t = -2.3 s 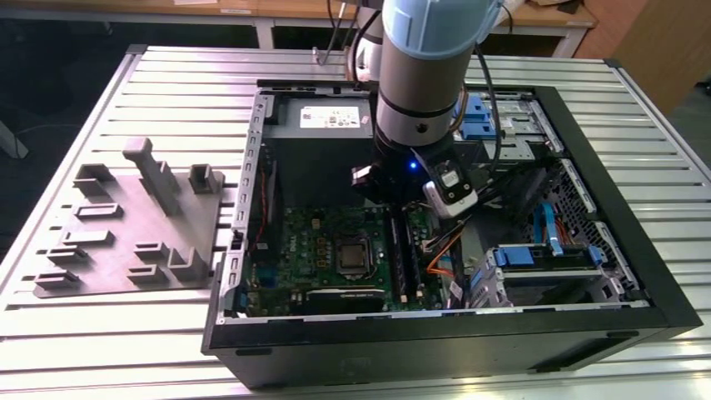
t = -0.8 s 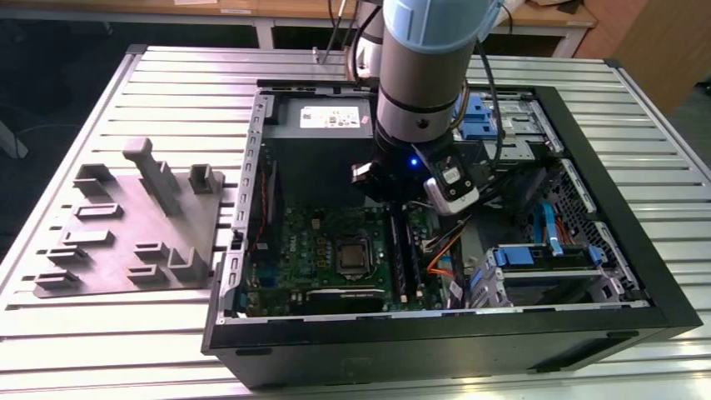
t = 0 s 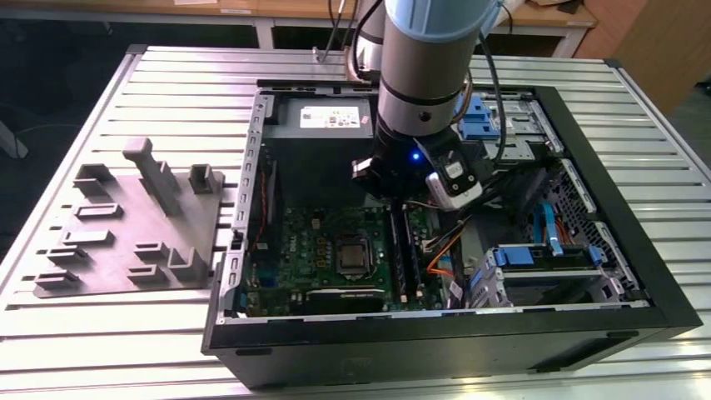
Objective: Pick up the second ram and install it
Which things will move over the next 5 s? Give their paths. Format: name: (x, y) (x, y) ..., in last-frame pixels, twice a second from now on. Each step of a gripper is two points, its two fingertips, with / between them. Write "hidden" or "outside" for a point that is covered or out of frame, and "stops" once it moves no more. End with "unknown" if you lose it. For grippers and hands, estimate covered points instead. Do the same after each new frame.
gripper: (399, 212)/(398, 212) (400, 221)/(400, 221) (401, 232)/(401, 232) (403, 243)/(403, 243) (405, 254)/(405, 254) (406, 264)/(406, 264) (406, 264)/(406, 264) (407, 267)/(407, 267) stops

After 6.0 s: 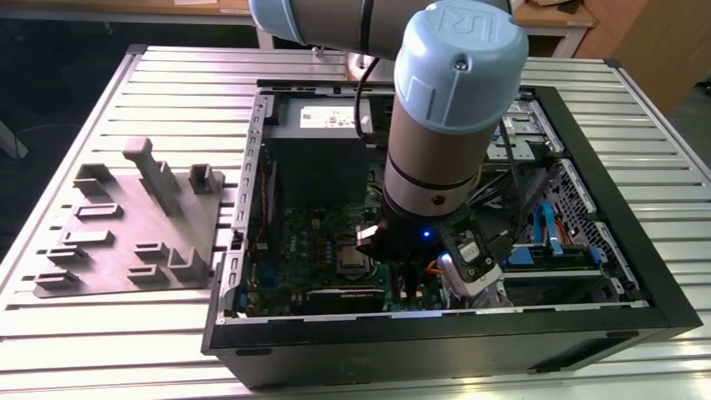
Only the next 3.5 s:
gripper: (405, 273)/(405, 273) (405, 271)/(405, 271) (407, 267)/(406, 267) (407, 265)/(407, 265) (407, 262)/(407, 262) (405, 253)/(405, 253) (404, 243)/(404, 243) (404, 241)/(404, 241)

